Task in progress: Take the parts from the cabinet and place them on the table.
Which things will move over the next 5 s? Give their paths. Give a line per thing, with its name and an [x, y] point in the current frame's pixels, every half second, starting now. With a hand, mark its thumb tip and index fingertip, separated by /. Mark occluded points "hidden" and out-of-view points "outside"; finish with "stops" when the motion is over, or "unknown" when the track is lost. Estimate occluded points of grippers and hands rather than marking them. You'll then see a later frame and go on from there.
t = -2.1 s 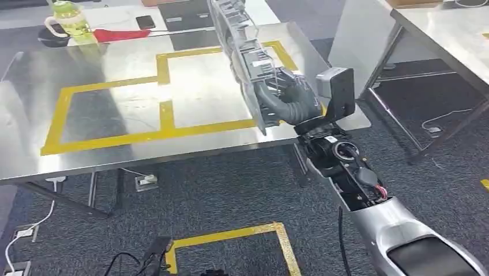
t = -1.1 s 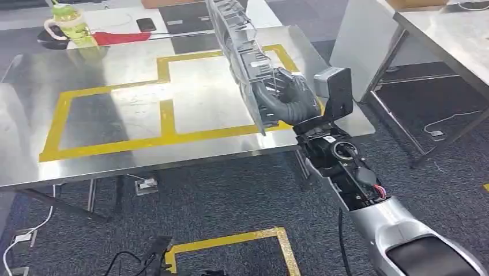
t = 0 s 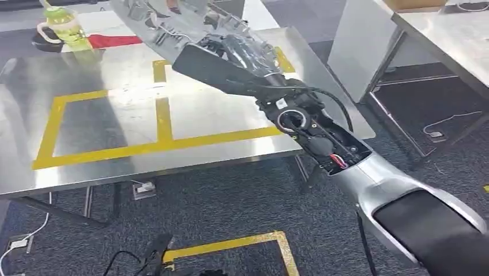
silver plastic hubcap: [199, 29] [212, 36] [218, 45] [240, 61] [259, 70] [254, 74] [259, 87] [259, 91] [258, 90] [253, 87] [251, 84]
right robot hand: [208, 57]/[212, 37] [214, 61]/[220, 41] [198, 77]/[199, 58] [210, 96]/[207, 77] [225, 106]/[221, 86] [222, 109]/[217, 91] [227, 117]/[224, 100] [228, 120]/[225, 103] [227, 119]/[225, 102] [225, 114]/[223, 98] [222, 111]/[223, 94]

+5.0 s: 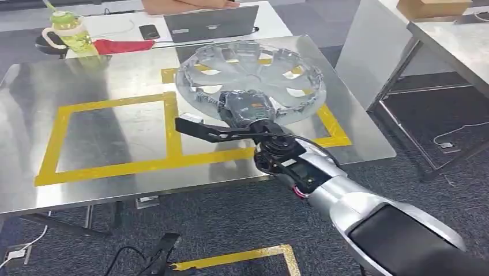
silver plastic hubcap: [251, 84] [253, 84] [254, 84] [254, 86] [253, 96] [251, 112] [249, 122] stops
right robot hand: [222, 111]/[223, 94] [224, 111]/[225, 93] [225, 112]/[226, 94] [225, 114]/[226, 95] [222, 116]/[225, 92] [217, 118]/[222, 85] [213, 119]/[219, 82] [212, 118]/[219, 82] [211, 117]/[218, 86] [220, 109]/[223, 81] [236, 96]/[233, 69]

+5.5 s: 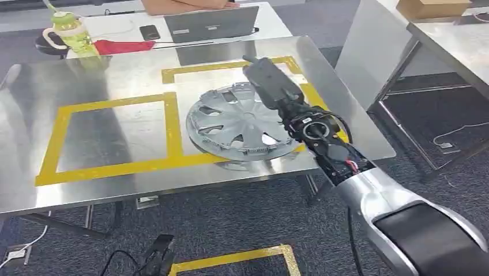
right robot hand: [252, 82]/[244, 57] [292, 72]/[260, 51] [334, 66]/[277, 48] [357, 86]/[288, 61] [361, 98]/[288, 71] [362, 100]/[288, 73] [363, 101]/[287, 74] [363, 102]/[286, 73] [365, 103]/[287, 74] [369, 104]/[290, 75] [364, 103]/[285, 75]

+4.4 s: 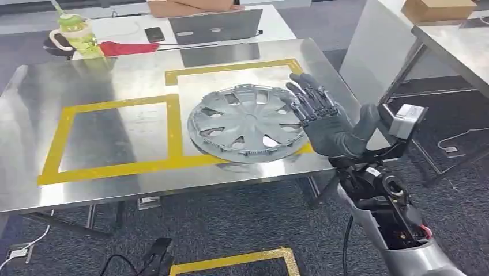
silver plastic hubcap: [250, 124] [248, 121] [241, 118] [236, 114] [240, 111] [237, 106] [238, 102] [229, 98] [249, 95] [231, 90] [236, 87]
right robot hand: [370, 104]/[291, 75] [365, 103]/[286, 75] [359, 101]/[281, 74] [357, 100]/[279, 73] [362, 101]/[284, 73] [358, 100]/[280, 73] [361, 101]/[283, 74] [352, 100]/[275, 74] [366, 104]/[287, 75] [353, 101]/[276, 75] [359, 98]/[290, 73]

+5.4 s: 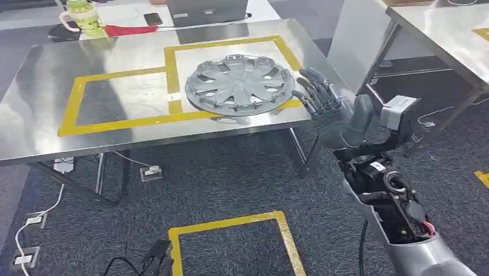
silver plastic hubcap: [240, 85] [241, 85] [242, 85] [244, 86] [248, 86] [284, 88] [314, 93] [329, 97] [336, 99] [324, 98] [335, 100]
right robot hand: [364, 95]/[301, 71] [373, 91]/[313, 66] [417, 81]/[371, 55] [446, 81]/[401, 53] [459, 83]/[419, 56] [452, 79]/[407, 51] [462, 82]/[417, 54] [467, 85]/[421, 55] [467, 85]/[420, 56] [458, 83]/[411, 54] [469, 87]/[420, 57]

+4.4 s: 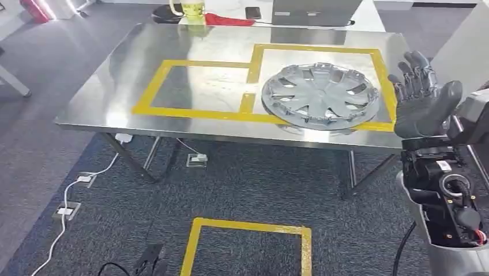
silver plastic hubcap: [321, 97] [338, 101] [322, 97] [311, 97] [294, 94] [271, 93] [245, 93] [211, 94] [153, 101] [118, 109] [72, 127]
right robot hand: [455, 82]/[408, 53] [470, 87]/[421, 56] [464, 86]/[414, 57] [471, 88]/[422, 59] [471, 87]/[423, 59] [469, 88]/[422, 59] [472, 90]/[424, 62] [474, 92]/[427, 63] [472, 93]/[432, 67] [479, 99]/[454, 79] outside

